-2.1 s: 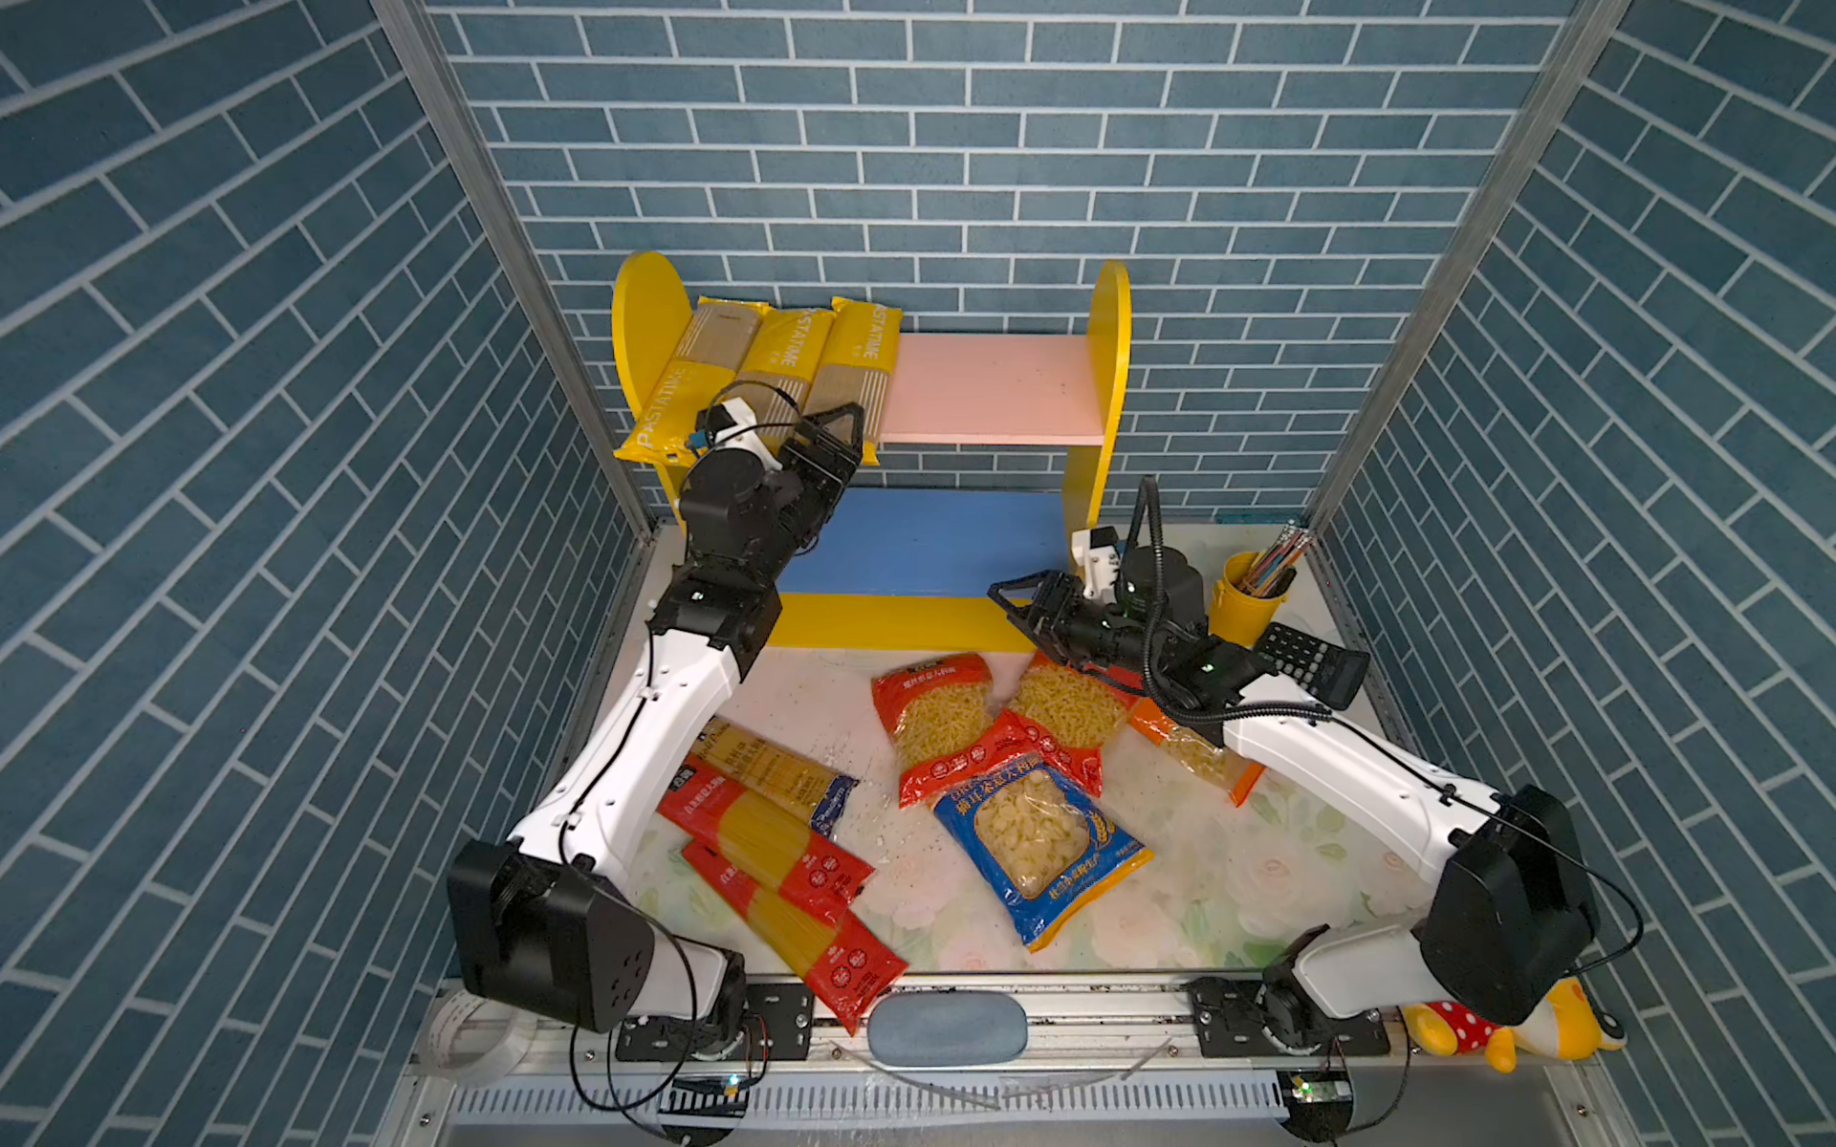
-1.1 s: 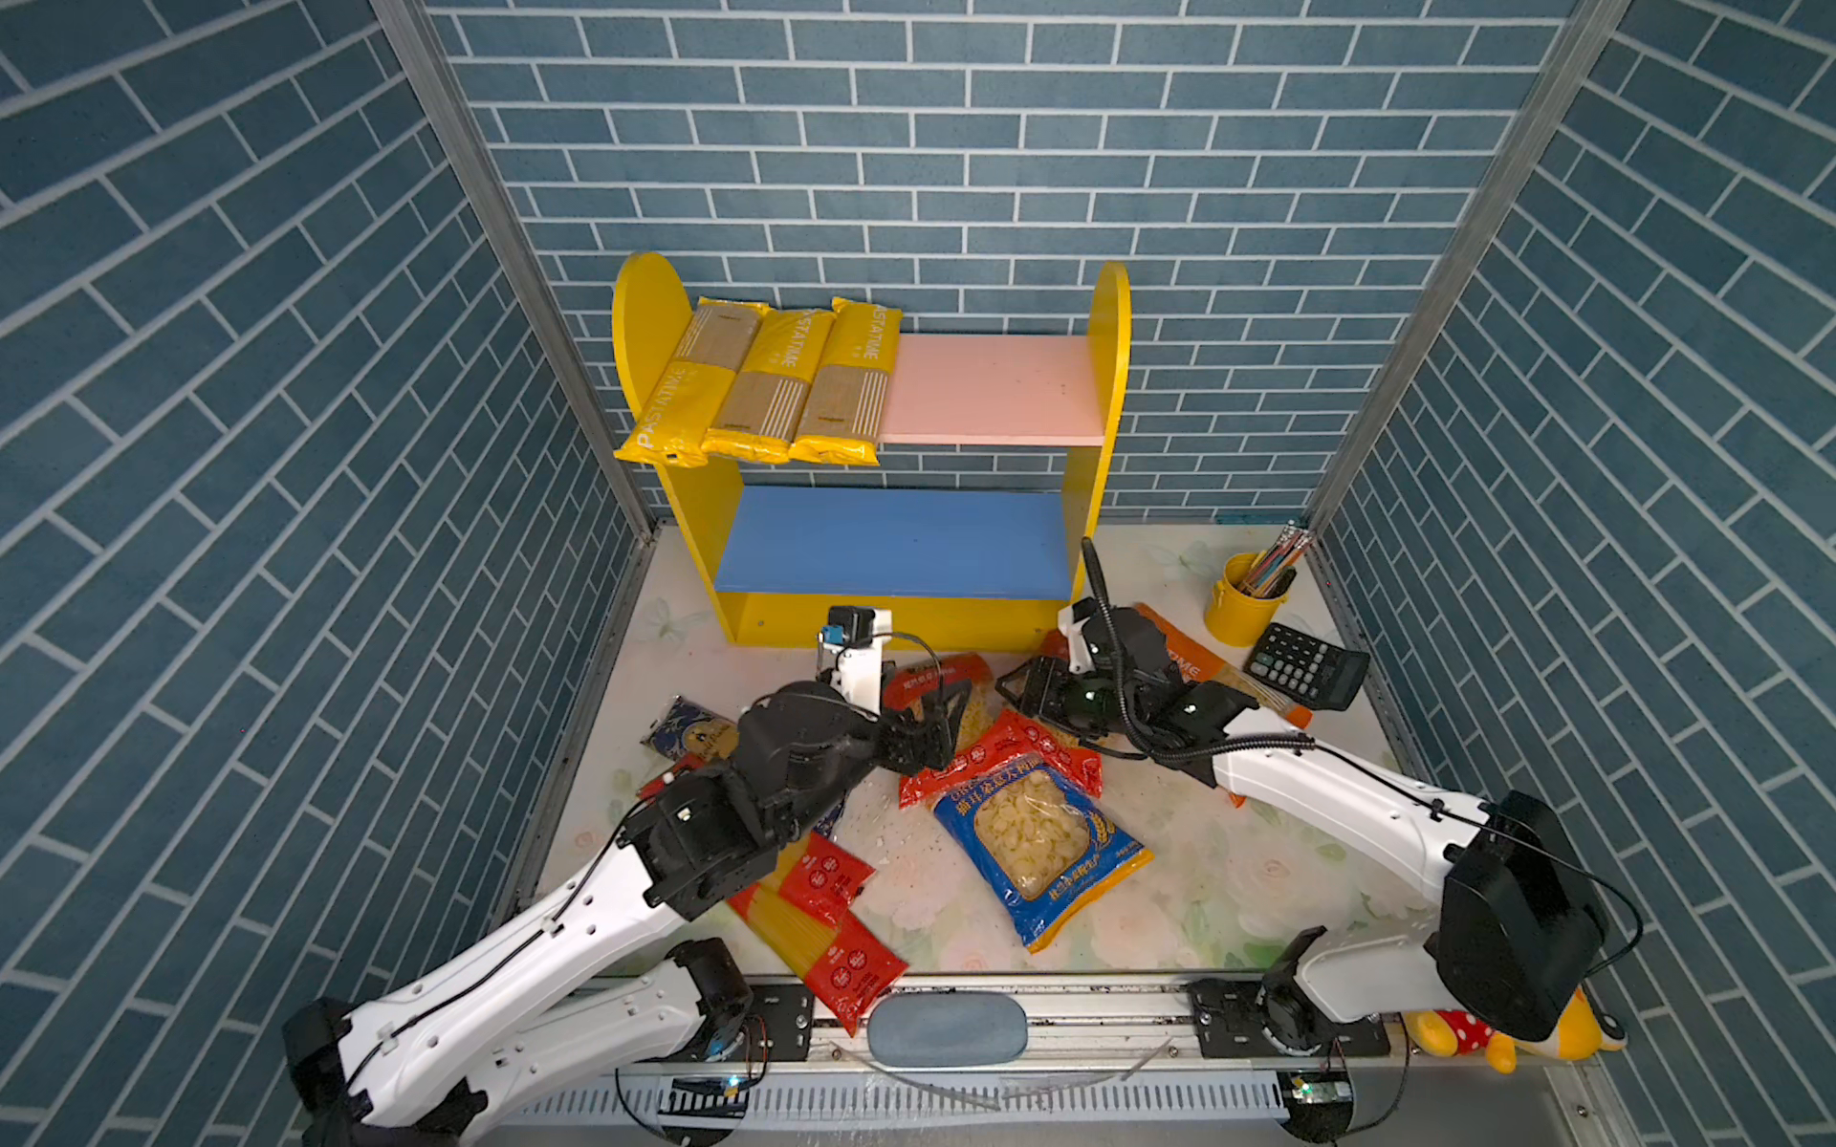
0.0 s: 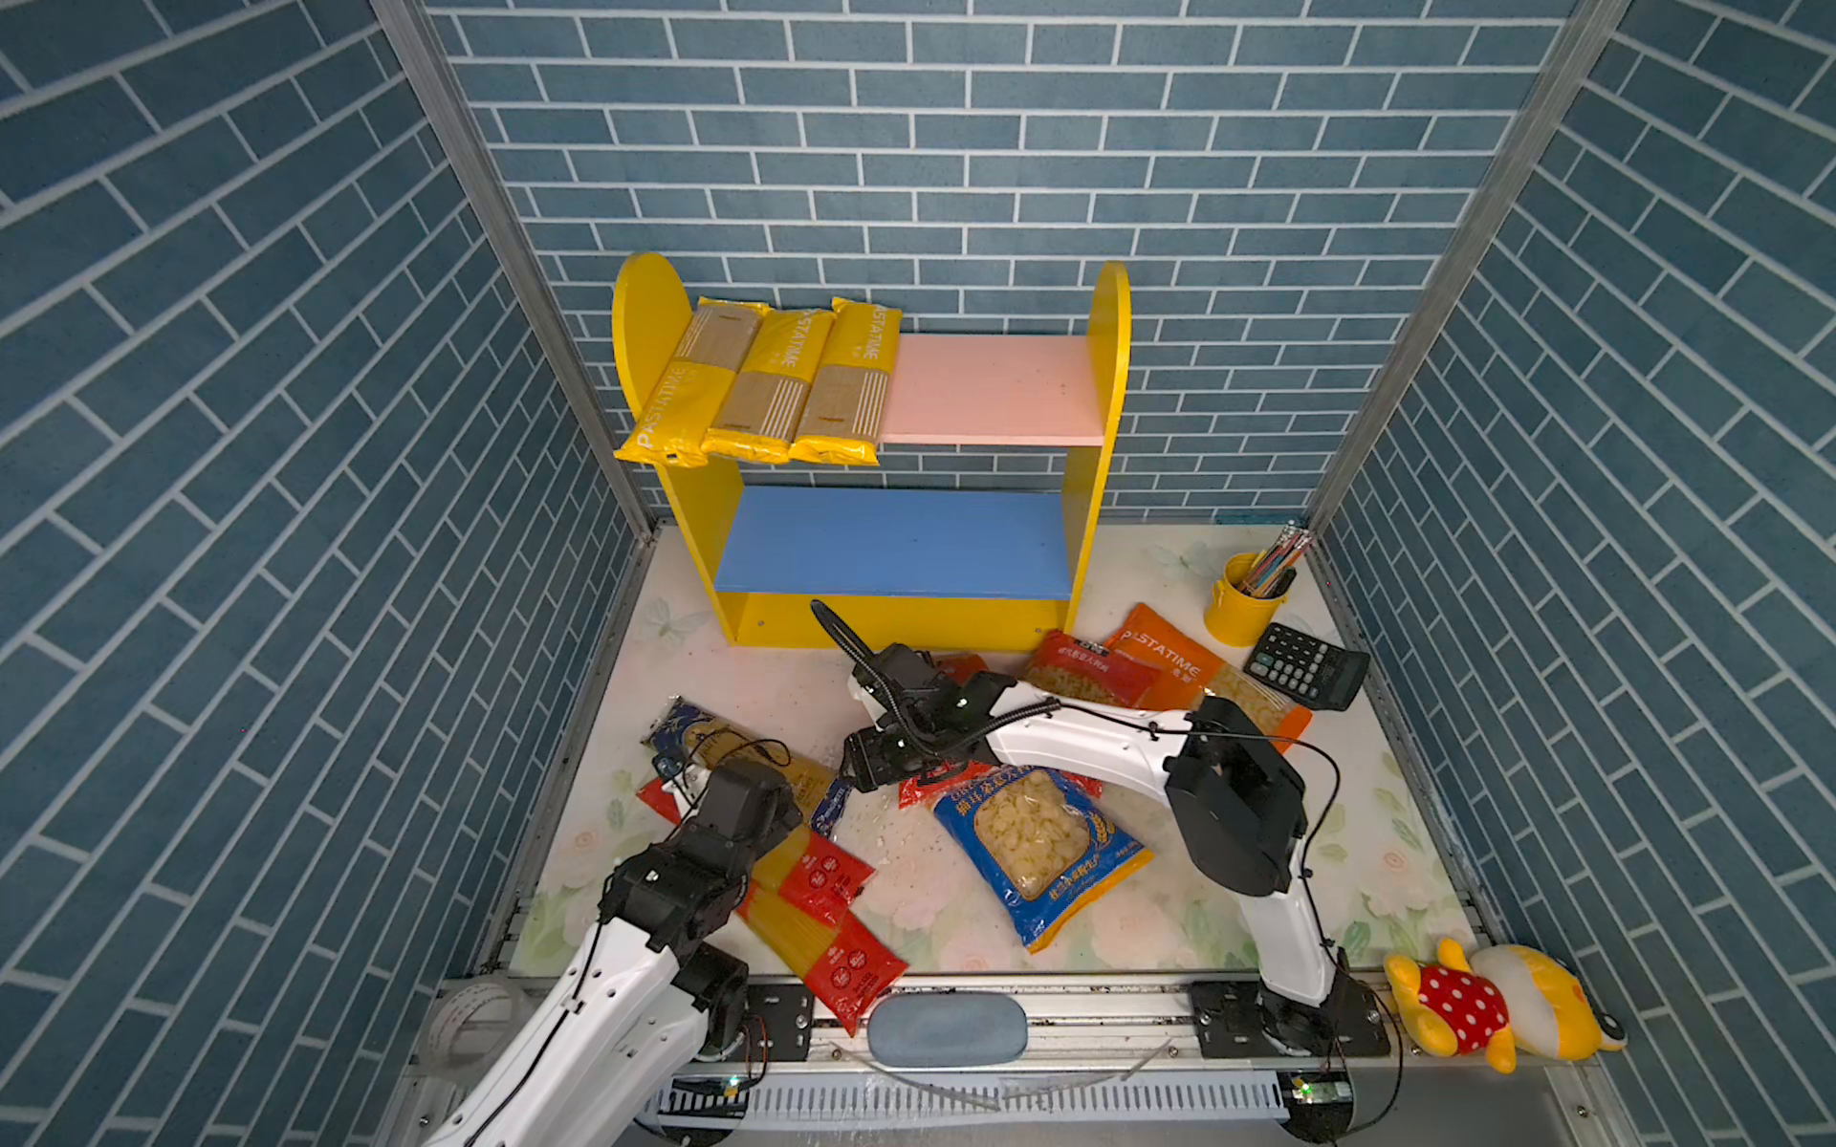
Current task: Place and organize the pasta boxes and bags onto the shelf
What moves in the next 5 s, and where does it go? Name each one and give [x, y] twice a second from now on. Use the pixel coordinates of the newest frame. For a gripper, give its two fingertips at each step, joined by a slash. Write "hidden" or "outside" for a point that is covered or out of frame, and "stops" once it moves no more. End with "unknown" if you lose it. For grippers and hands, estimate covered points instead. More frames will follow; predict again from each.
blue and yellow spaghetti bag: [752, 763] [751, 762] [756, 754] [825, 736] [965, 730] stops
red spaghetti bag: [757, 832] [758, 832] [763, 830] [779, 820] [786, 817] [785, 817] [783, 816] [781, 815] [819, 787] [883, 743] [916, 699]
robot's left gripper: [713, 836]/[775, 792] [713, 867]/[772, 812] [739, 852]/[780, 811] [757, 837]/[790, 806] [756, 837]/[802, 796] [736, 837]/[777, 795] [745, 840]/[769, 813] [749, 840]/[767, 819] [738, 802]/[761, 776] [778, 743]/[808, 702] [861, 694]/[885, 657]
robot's right gripper: [843, 774]/[878, 763] [809, 788]/[844, 776] [811, 786]/[817, 784] [876, 758]/[880, 757] [1025, 761]/[1039, 760] [936, 753]/[973, 741] [816, 810]/[848, 798] [803, 822]/[818, 818] [819, 791]/[822, 790] [897, 750]/[900, 749] [915, 700]/[917, 700]

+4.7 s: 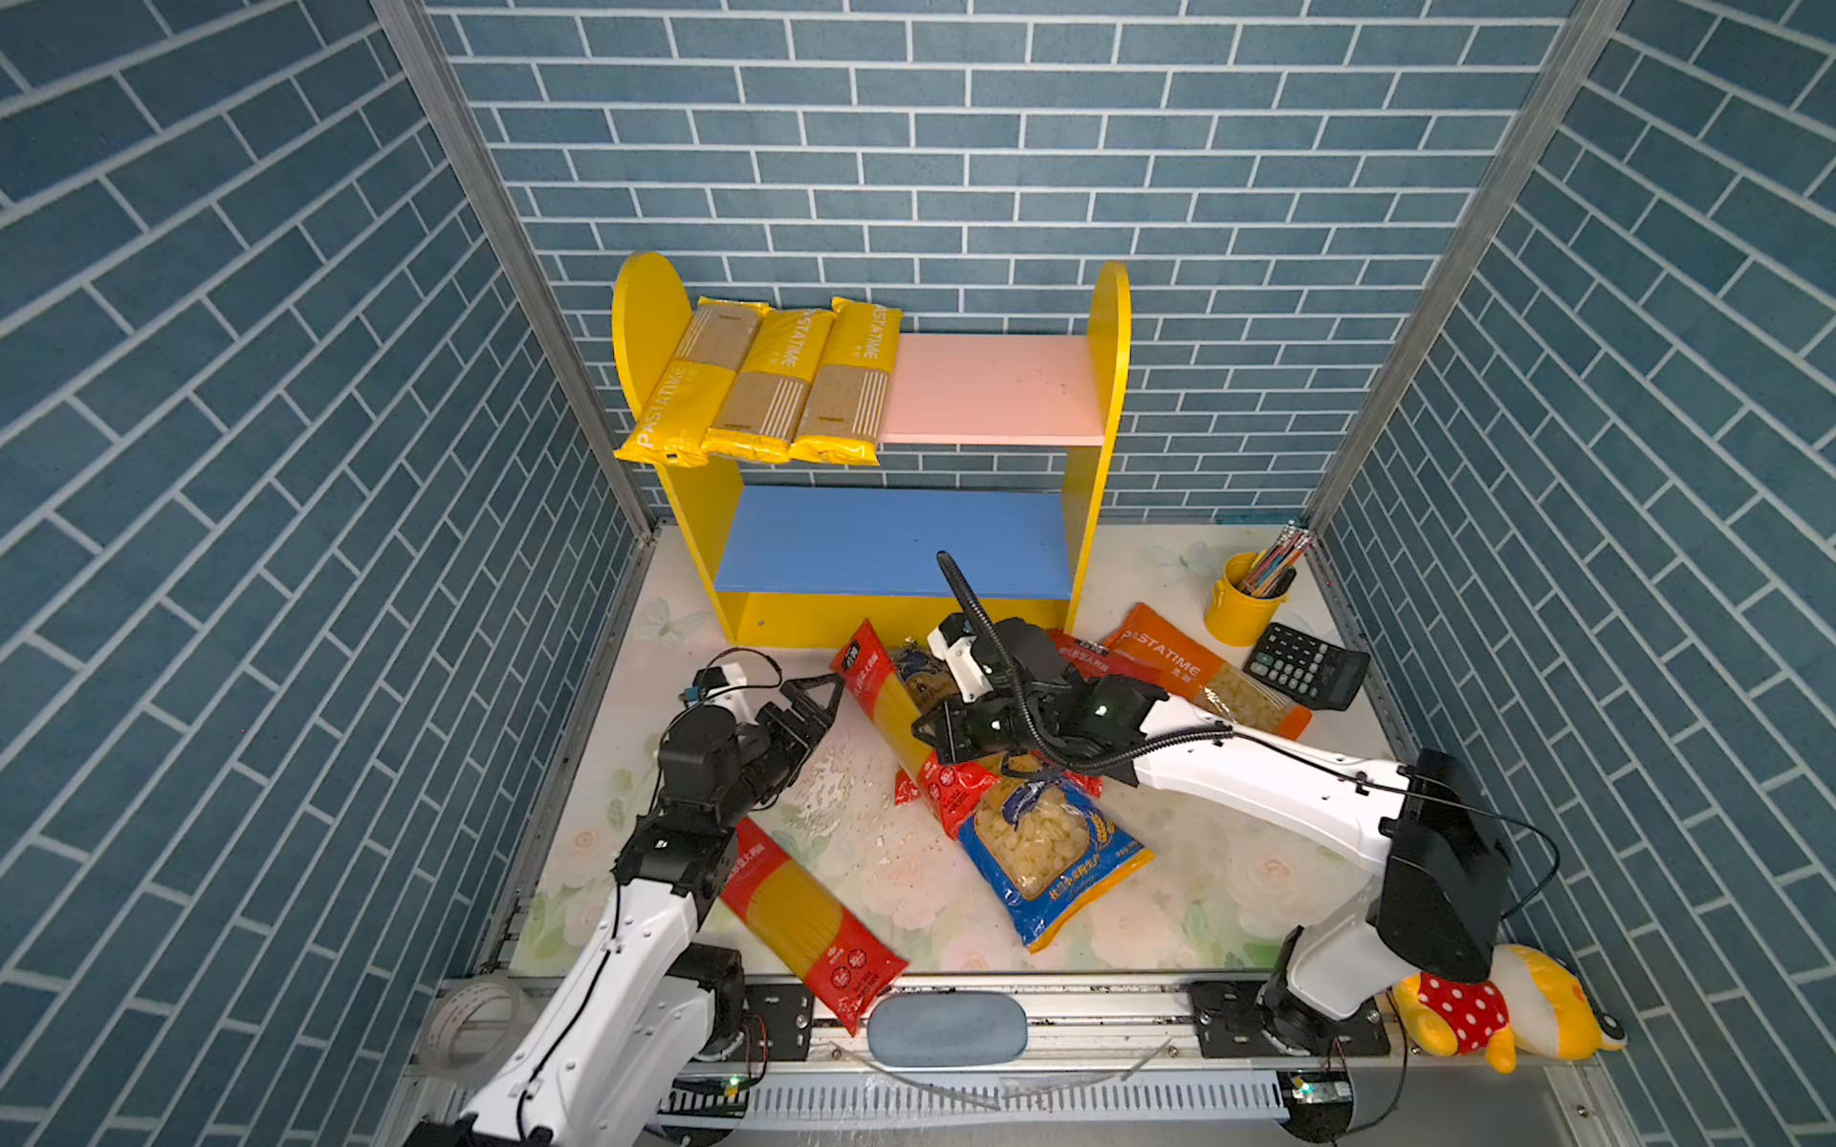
red spaghetti bag: [909, 725] [921, 675] [947, 659] [969, 643] [978, 635] [986, 618] [984, 569] [981, 522] [973, 444] [944, 392] [927, 384]
robot's left gripper: [815, 722]/[842, 680] [880, 662]/[900, 630] [926, 631]/[938, 612] [947, 608]/[953, 600] [976, 599]/[977, 598] [984, 560]/[986, 558] [977, 500]/[979, 498] [948, 458]/[955, 448] [873, 469]/[887, 453] [831, 559]/[857, 543] [835, 580]/[862, 563]
robot's right gripper: [912, 730]/[915, 729] [924, 676]/[926, 676] [960, 666]/[962, 666] [987, 656]/[989, 656] [1005, 663]/[1020, 665] [1000, 705]/[1022, 704] [981, 676]/[989, 673] [972, 629]/[974, 629] [959, 537]/[963, 541] [922, 442]/[926, 450] [907, 437]/[921, 461]

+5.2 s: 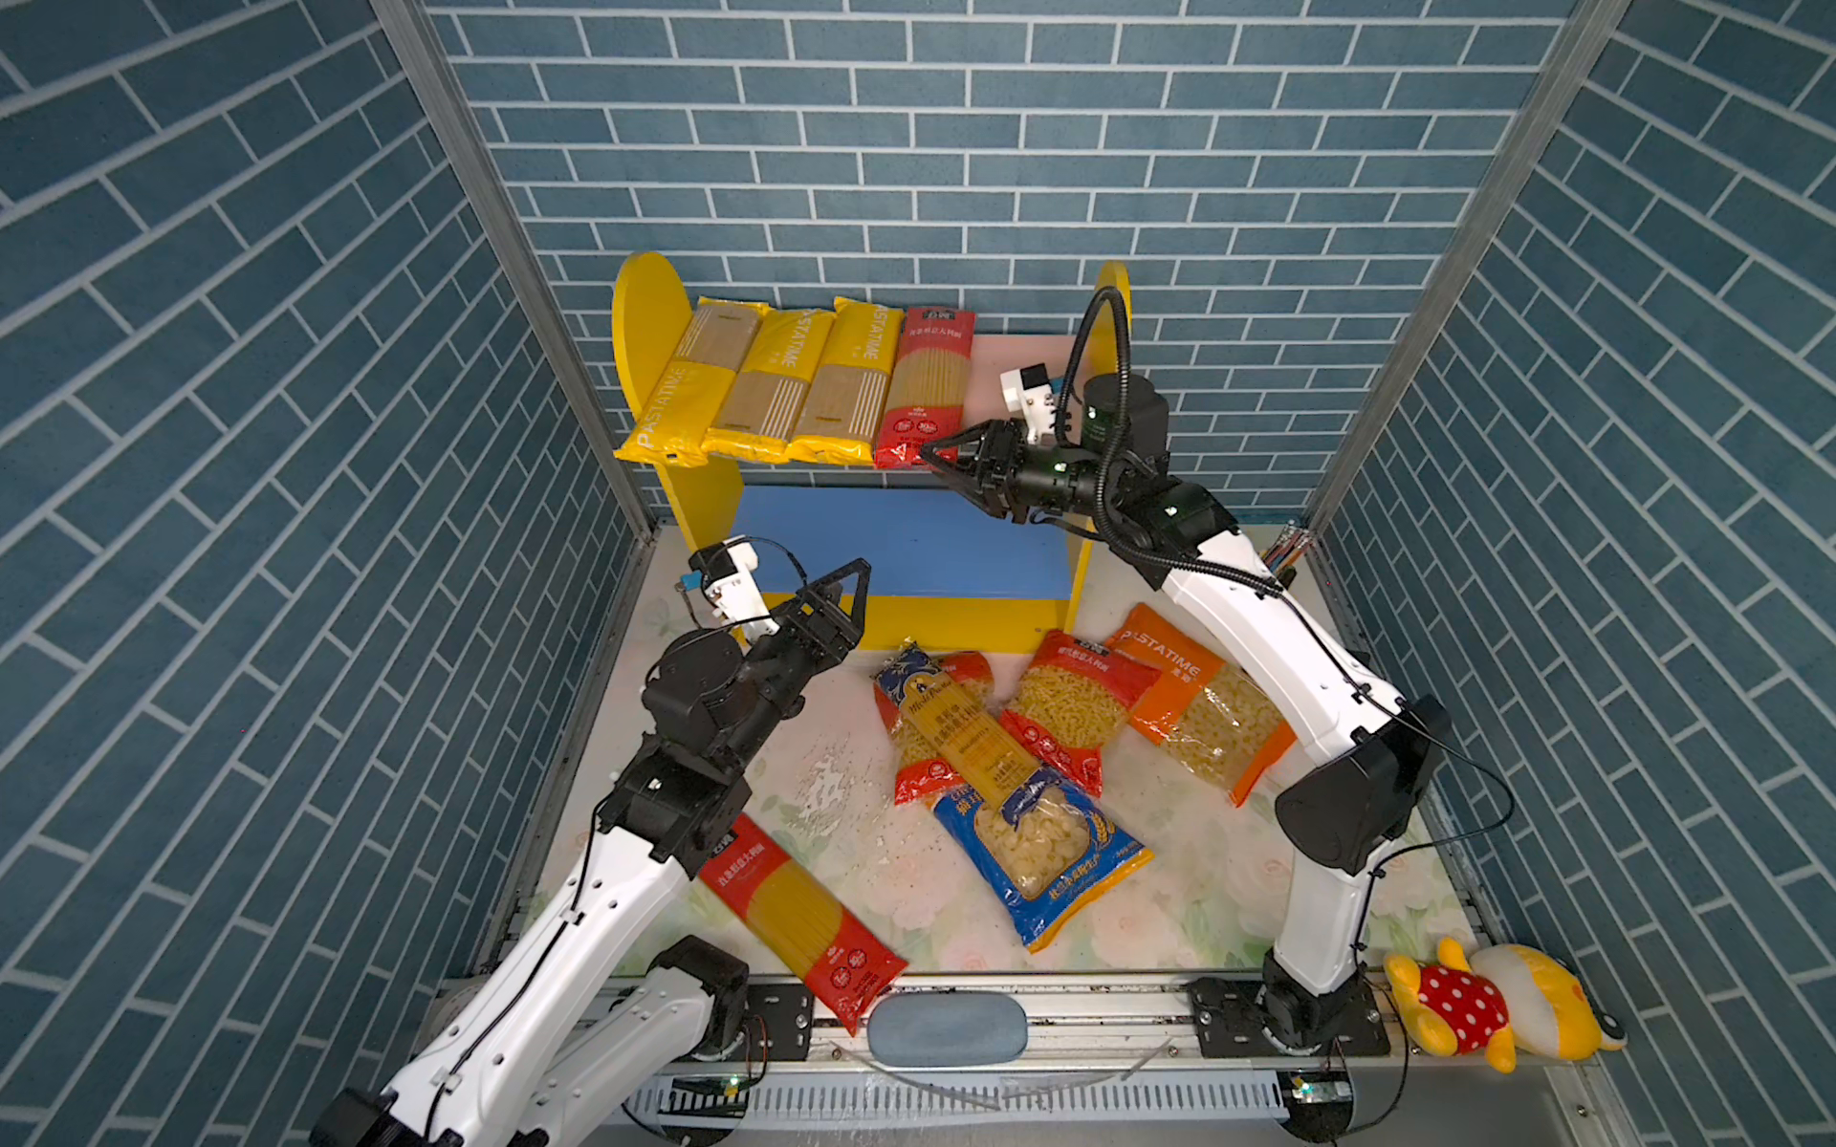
red spaghetti bag: [795, 918] [795, 918] [795, 918] [795, 918] [795, 918] [795, 918] [799, 918] [803, 895] [826, 829] [839, 796] [930, 755]
robot's left gripper: [838, 581]/[865, 564] [841, 583]/[868, 566] [841, 585]/[868, 567] [823, 626]/[857, 610] [768, 755]/[812, 732] [723, 803]/[769, 773] [722, 766]/[768, 737] [729, 750]/[775, 723] [737, 745]/[783, 719] [725, 740]/[774, 712] [774, 723]/[816, 697]
robot's right gripper: [920, 451]/[930, 469] [926, 440]/[932, 449] [933, 446]/[941, 456] [957, 494]/[974, 513] [885, 703]/[908, 707] [836, 873]/[863, 864] [806, 908]/[827, 899] [809, 880]/[812, 878] [839, 805]/[846, 803] [839, 793]/[841, 792] [931, 722]/[932, 721]

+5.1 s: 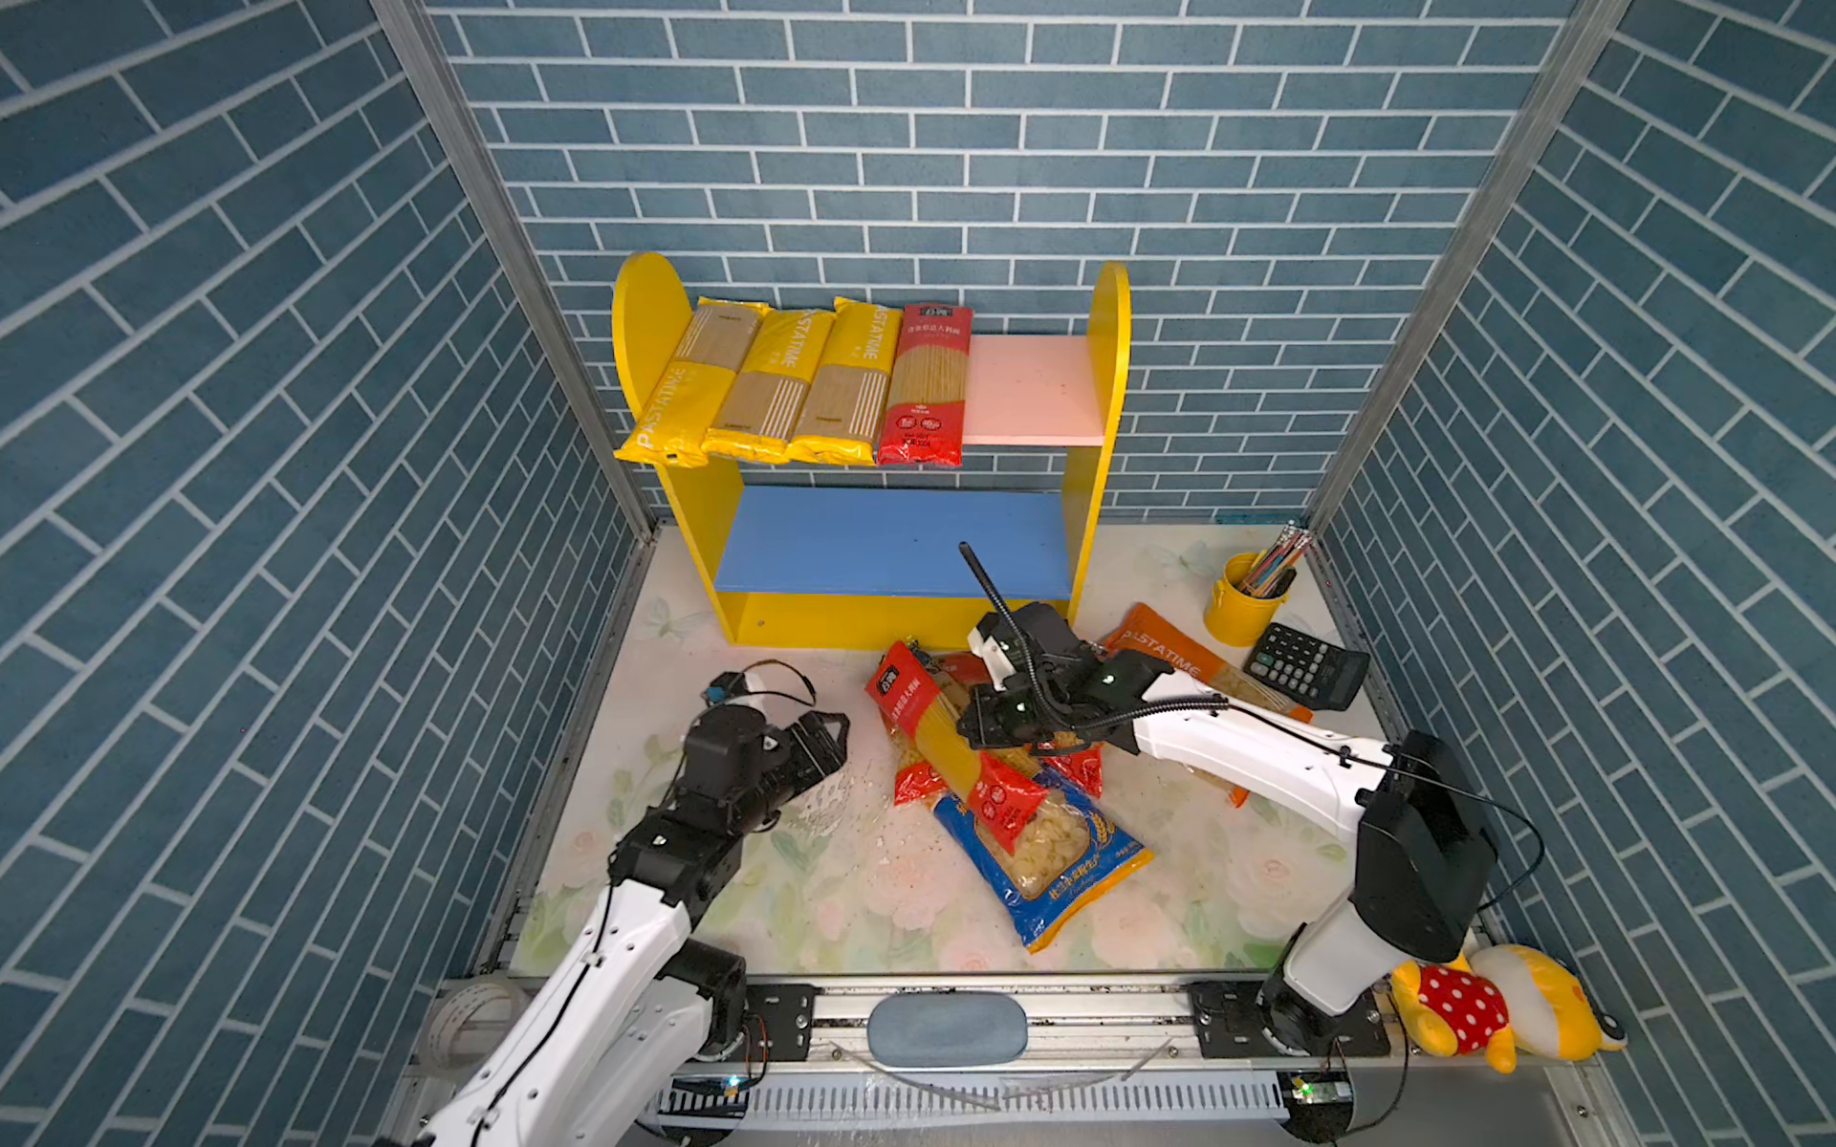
red spaghetti bag: [953, 746] [953, 760] [957, 746] [961, 731] [967, 715] [976, 697] [985, 677] [991, 666] [996, 656] [1009, 595] [1010, 497]
robot's left gripper: [806, 746]/[848, 720] [912, 757]/[935, 743] [924, 745]/[935, 738] [901, 736]/[918, 725] [892, 705]/[920, 686] [946, 643]/[964, 633] [979, 609]/[986, 609] [988, 602]/[996, 602] [996, 598]/[1005, 597] [1003, 513]/[1014, 513] [998, 453]/[1012, 449]
robot's right gripper: [959, 727]/[961, 727] [969, 737]/[982, 740] [953, 751]/[970, 754] [952, 744]/[956, 745] [970, 707]/[972, 706] [975, 688]/[976, 687] [992, 682]/[993, 682] [1006, 675]/[1011, 672] [1015, 686]/[1030, 675] [1014, 702]/[1032, 682] [1007, 656]/[1015, 650]

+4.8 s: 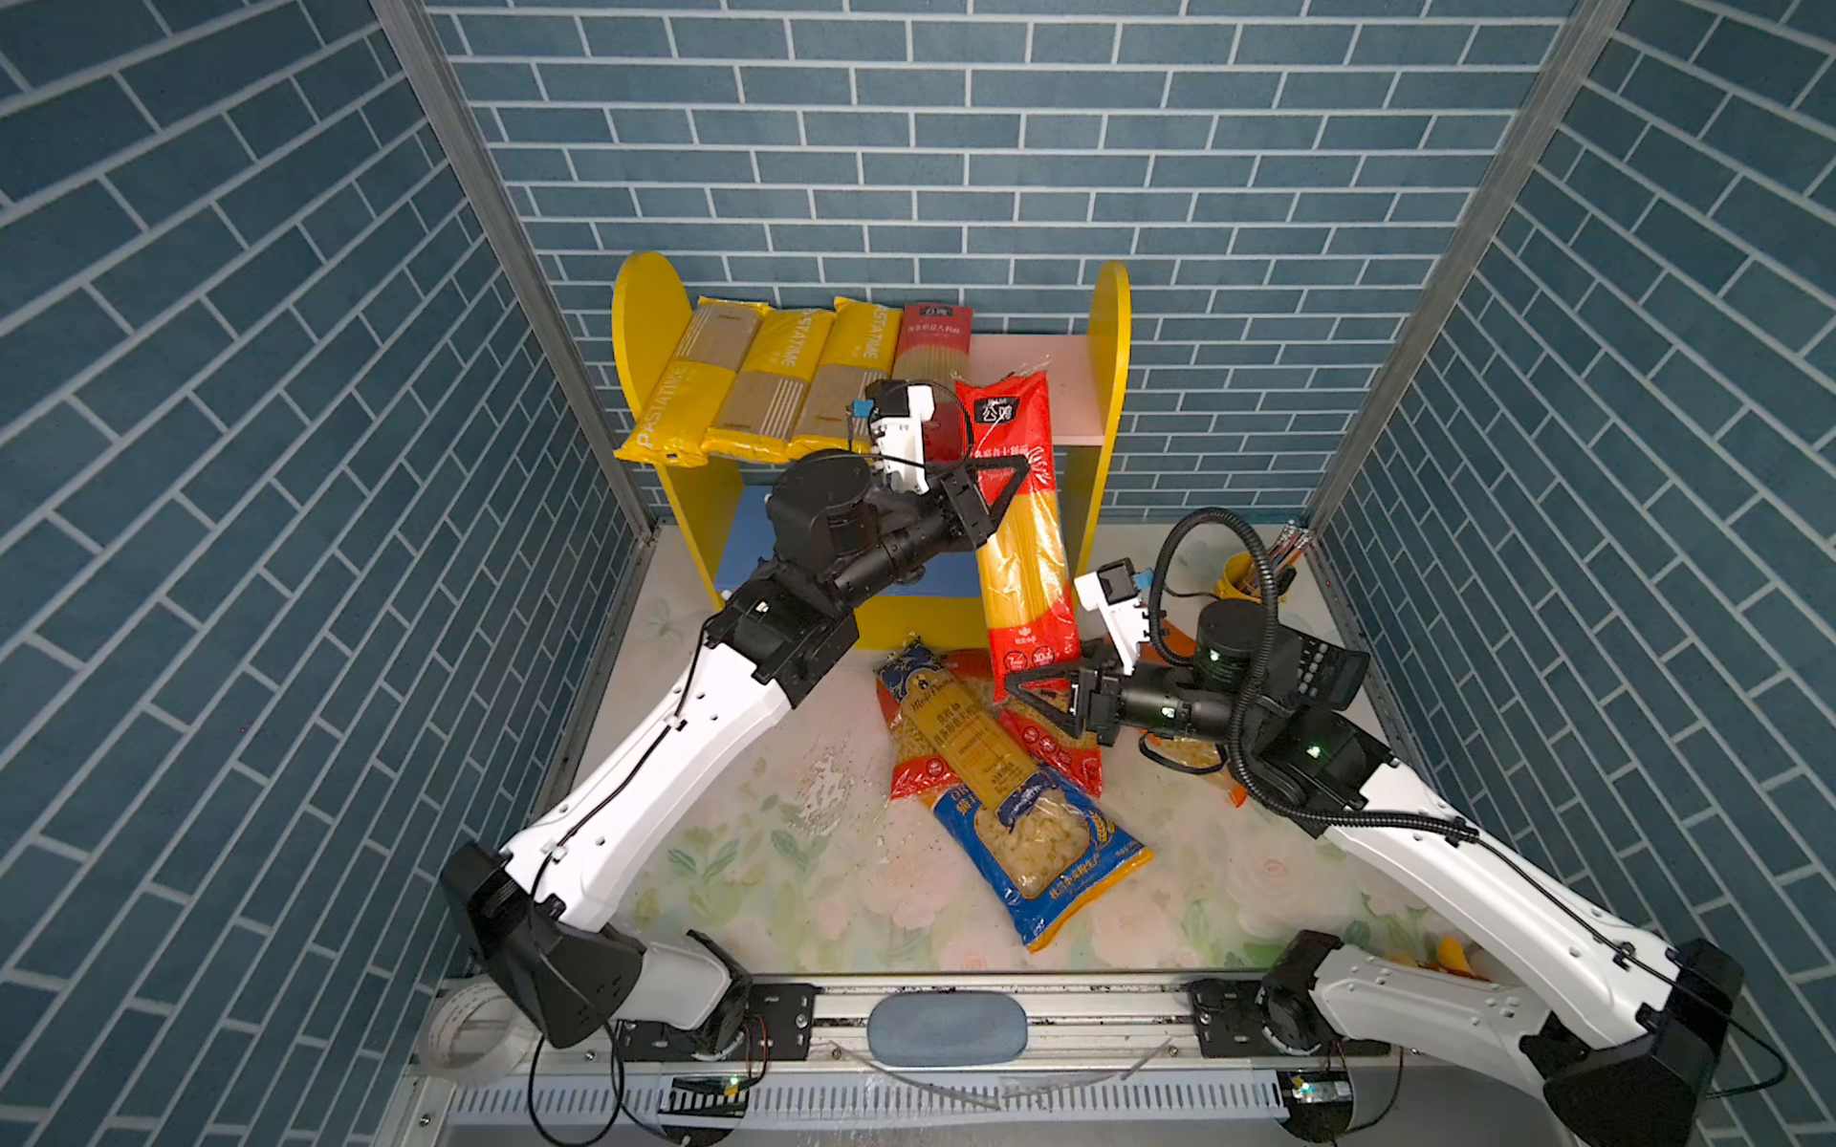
red spaghetti bag: [1021, 533] [993, 442] [1020, 383] [1001, 379] stops
robot's left gripper: [1010, 463]/[1023, 460] [962, 378]/[989, 365] [892, 399]/[937, 374] [865, 457]/[906, 435] [867, 477]/[906, 454] [865, 485]/[904, 464] [874, 516]/[914, 498] [876, 530]/[918, 513] [874, 530]/[916, 513] [891, 590]/[936, 585] [920, 739]/[969, 739]
robot's right gripper: [1006, 681]/[1020, 666] [994, 576]/[1001, 574] [986, 459]/[992, 466] [966, 436]/[971, 446] [992, 443]/[1002, 461] [1002, 432]/[1014, 454] [1019, 447]/[1032, 472] [1000, 443]/[1003, 449] [986, 436]/[992, 450] [1014, 496]/[1026, 521] [1055, 684]/[1077, 700]

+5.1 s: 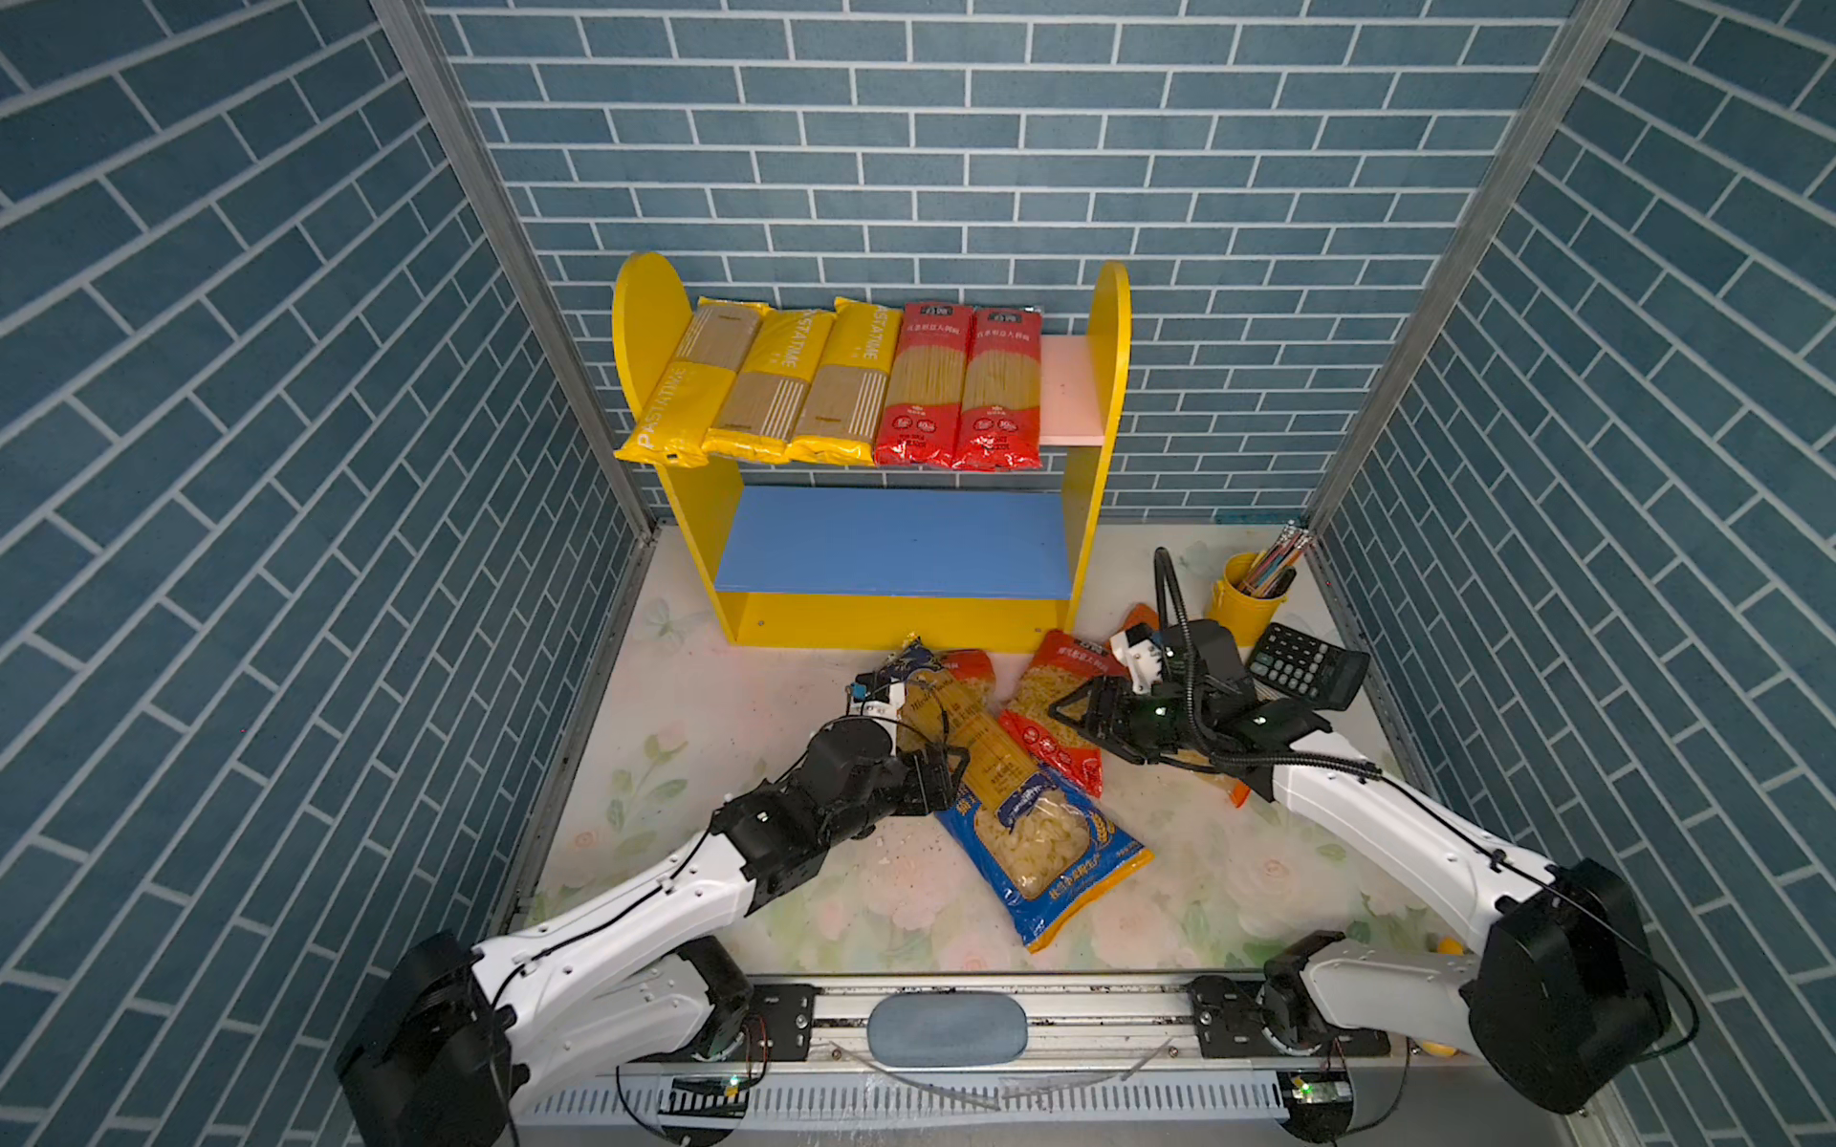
blue and yellow spaghetti bag: [967, 734] [967, 734] [962, 731] [956, 728] [961, 725] [962, 715] [966, 723] [948, 707] [987, 726] [1016, 739] [1018, 737]
robot's left gripper: [918, 757]/[968, 755] [919, 775]/[967, 767] [927, 773]/[964, 766] [871, 743]/[918, 722] [876, 742]/[908, 709] [887, 734]/[916, 700] [908, 729]/[938, 699] [942, 728]/[973, 702] [960, 702]/[970, 693] [955, 672]/[973, 663] [965, 723]/[1000, 717]
robot's right gripper: [1050, 711]/[1076, 729] [999, 771]/[1031, 781] [985, 766]/[998, 772] [985, 758]/[992, 762] [989, 753]/[995, 758] [991, 747]/[995, 752] [1003, 760]/[1008, 765] [980, 742]/[983, 747] [997, 750]/[1011, 762] [1009, 764]/[1030, 777] [1044, 772]/[1081, 784]

